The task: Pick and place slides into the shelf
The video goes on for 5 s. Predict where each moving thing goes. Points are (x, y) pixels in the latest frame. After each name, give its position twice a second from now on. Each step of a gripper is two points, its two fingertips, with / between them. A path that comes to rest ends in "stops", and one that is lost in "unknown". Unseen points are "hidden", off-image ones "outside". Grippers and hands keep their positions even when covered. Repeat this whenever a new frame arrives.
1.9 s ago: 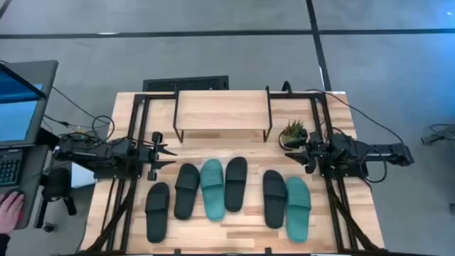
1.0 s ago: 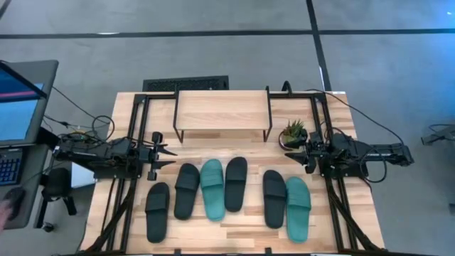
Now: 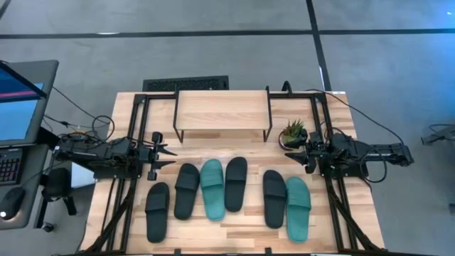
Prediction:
robot's left gripper: (178, 156)/(177, 161) (178, 156)/(177, 161) (177, 146)/(176, 150) (172, 138)/(171, 140) (173, 138)/(171, 140) (173, 144)/(171, 146) (177, 146)/(175, 148) (173, 153)/(170, 155) (167, 151)/(163, 153) (171, 150)/(168, 153) (170, 160)/(167, 163)
robot's right gripper: (284, 154)/(283, 145) (284, 154)/(283, 145) (284, 154)/(283, 145) (288, 146)/(285, 142) (288, 143)/(285, 141) (295, 134)/(289, 133) (291, 137)/(286, 138) (289, 140)/(283, 138) (276, 142)/(270, 136) (267, 143)/(262, 137) (270, 149)/(263, 143)

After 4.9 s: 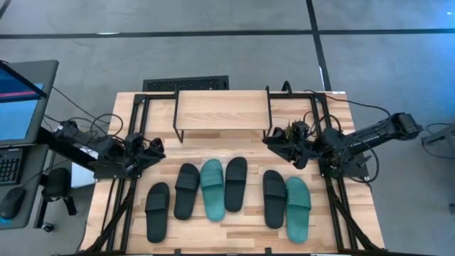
robot's left gripper: (166, 157)/(162, 160) (188, 169)/(185, 173) (201, 184)/(199, 189) (195, 183)/(195, 189) (178, 189)/(178, 194) (167, 201)/(167, 206) (159, 204)/(160, 209) (155, 213)/(157, 218) (152, 211)/(154, 215) (157, 213)/(157, 217) (155, 208)/(157, 215)
robot's right gripper: (268, 147)/(262, 141) (274, 156)/(266, 149) (280, 165)/(271, 158) (290, 170)/(280, 160) (289, 170)/(279, 161) (289, 170)/(279, 160) (288, 171)/(278, 161) (289, 175)/(279, 165) (289, 178)/(279, 167) stops

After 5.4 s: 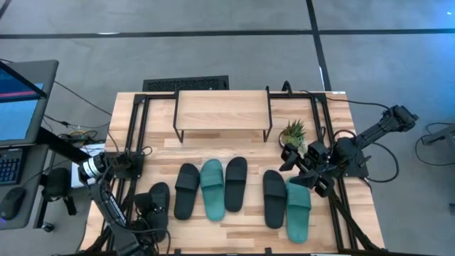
black slide sandal: (157, 212) (158, 207) (158, 206) (158, 205) (161, 209) (164, 213) (166, 215) (167, 215) (167, 214) (168, 211) (182, 192)
robot's left gripper: (155, 203)/(157, 211) (156, 198)/(158, 205) (154, 193)/(156, 200) (155, 198)/(155, 198) (156, 199)/(156, 199) (159, 203)/(159, 204) (168, 204)/(168, 204) (167, 205)/(167, 205) (167, 202)/(167, 202) (166, 198)/(166, 198) (180, 183)/(180, 183)

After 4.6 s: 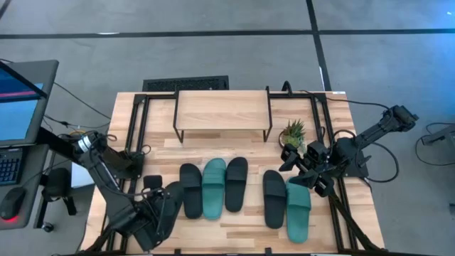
black slide sandal: (168, 210) (186, 188) (199, 156) (198, 132) (196, 111) (194, 106) (194, 104) (193, 103) (192, 105) stops
robot's left gripper: (167, 197)/(167, 197) (184, 177)/(184, 177) (197, 147)/(197, 147) (194, 113)/(194, 113) (196, 99)/(196, 99) (195, 98)/(195, 98) (195, 96)/(195, 96) (194, 94)/(194, 94) (193, 96)/(193, 96) (192, 99)/(192, 99) (189, 102)/(189, 102)

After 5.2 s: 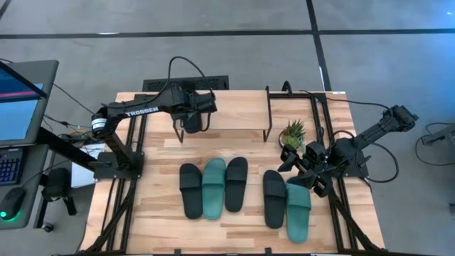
robot's left gripper: (189, 99)/(189, 99) (189, 102)/(189, 102) (189, 103)/(189, 103) (186, 103)/(185, 108) (186, 105)/(186, 111) (187, 109)/(187, 115) (184, 109)/(184, 115) (180, 121)/(181, 127) (180, 147)/(181, 153) (174, 174)/(174, 180) (185, 190)/(185, 197)
robot's right gripper: (288, 181)/(278, 171) (287, 180)/(277, 170) (287, 180)/(277, 170) (287, 180)/(277, 170) (287, 180)/(277, 170) (286, 180)/(277, 170) (285, 181)/(276, 171) (285, 181)/(276, 171) (278, 178)/(270, 169) (268, 169)/(262, 160) (271, 179)/(263, 169)

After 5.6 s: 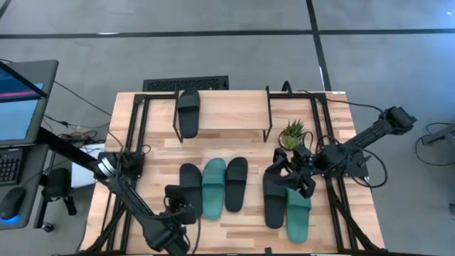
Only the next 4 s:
robot's left gripper: (185, 196)/(186, 201) (191, 201)/(193, 206) (190, 193)/(192, 198) (188, 186)/(190, 190) (188, 182)/(189, 187) (188, 184)/(189, 187) (189, 180)/(190, 182) (191, 178)/(191, 178) (190, 176)/(190, 176)
robot's right gripper: (272, 180)/(264, 171) (281, 195)/(271, 185) (286, 199)/(277, 189) (296, 211)/(285, 200) stops

